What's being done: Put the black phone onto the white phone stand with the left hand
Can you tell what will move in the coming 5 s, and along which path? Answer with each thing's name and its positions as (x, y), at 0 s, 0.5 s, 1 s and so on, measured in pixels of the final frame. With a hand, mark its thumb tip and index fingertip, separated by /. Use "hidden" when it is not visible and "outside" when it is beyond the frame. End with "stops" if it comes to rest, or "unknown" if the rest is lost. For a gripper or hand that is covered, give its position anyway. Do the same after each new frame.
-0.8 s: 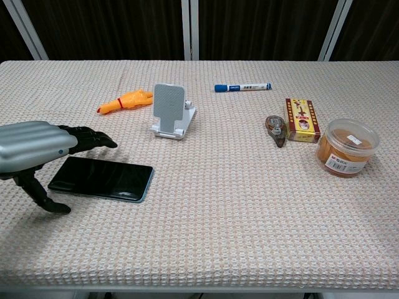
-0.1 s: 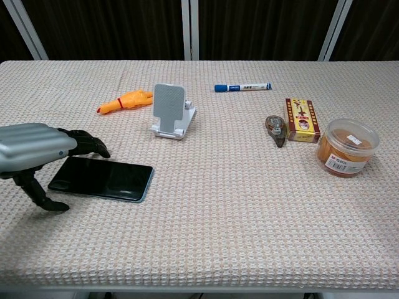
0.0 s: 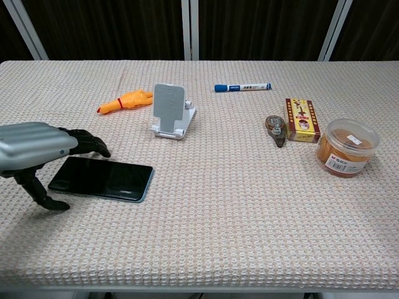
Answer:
black phone: (102, 179) (102, 179) (103, 178) (105, 175) (107, 166) (108, 109) (122, 69) (151, 75) (166, 85) (170, 83) (168, 89)
left robot hand: (69, 207)/(110, 156) (75, 198)/(111, 158) (80, 195)/(109, 160) (79, 187)/(113, 154) (81, 178)/(115, 144) (81, 119)/(120, 83) (93, 68)/(137, 32) (121, 54)/(165, 21) (143, 54)/(183, 35) (148, 54)/(188, 35) (146, 59)/(186, 44)

